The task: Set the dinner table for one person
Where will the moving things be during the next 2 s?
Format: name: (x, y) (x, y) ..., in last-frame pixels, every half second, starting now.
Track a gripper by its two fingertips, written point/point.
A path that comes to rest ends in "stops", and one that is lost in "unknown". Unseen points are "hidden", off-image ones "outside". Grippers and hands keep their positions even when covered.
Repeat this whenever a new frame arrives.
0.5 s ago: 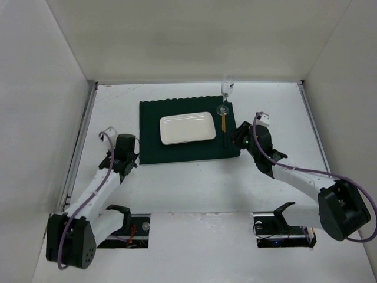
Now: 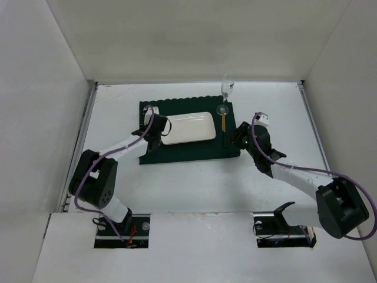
left gripper: (150, 140)/(153, 140) (151, 139)/(154, 139) (149, 140)/(154, 140) (138, 133)/(145, 141) (114, 144)/(128, 151)
right gripper: (231, 141)/(230, 135) (230, 141)/(229, 135) (229, 141)/(227, 134) (236, 142)/(235, 135) (245, 140)/(245, 133)

